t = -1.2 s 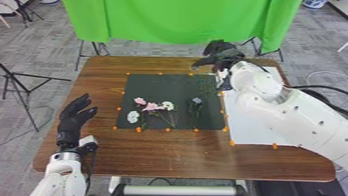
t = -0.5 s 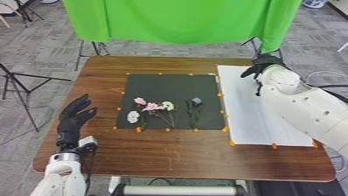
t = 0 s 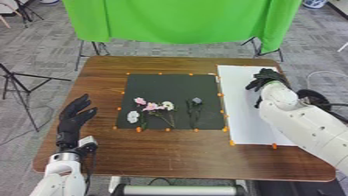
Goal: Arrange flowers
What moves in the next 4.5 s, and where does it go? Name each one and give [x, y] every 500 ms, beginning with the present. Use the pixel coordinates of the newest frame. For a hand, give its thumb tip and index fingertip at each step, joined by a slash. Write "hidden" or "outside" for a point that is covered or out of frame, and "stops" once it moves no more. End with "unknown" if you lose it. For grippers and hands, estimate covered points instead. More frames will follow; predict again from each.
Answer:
left hand: [96, 109]/[90, 101] [96, 109]/[90, 101] [96, 109]/[90, 101] [96, 109]/[90, 101] [95, 109]/[89, 101] [95, 109]/[89, 101] [97, 103]/[91, 95] [101, 87]/[97, 80] [103, 82]/[100, 73] [105, 82]/[100, 72]
right hand: [246, 88]/[254, 76] [248, 85]/[256, 77] [226, 99]/[233, 90] [208, 111]/[214, 102] [204, 114]/[210, 106] [213, 101]/[216, 90] [239, 81]/[239, 65] [264, 76]/[270, 61] [269, 76]/[278, 62] [262, 78]/[269, 66]

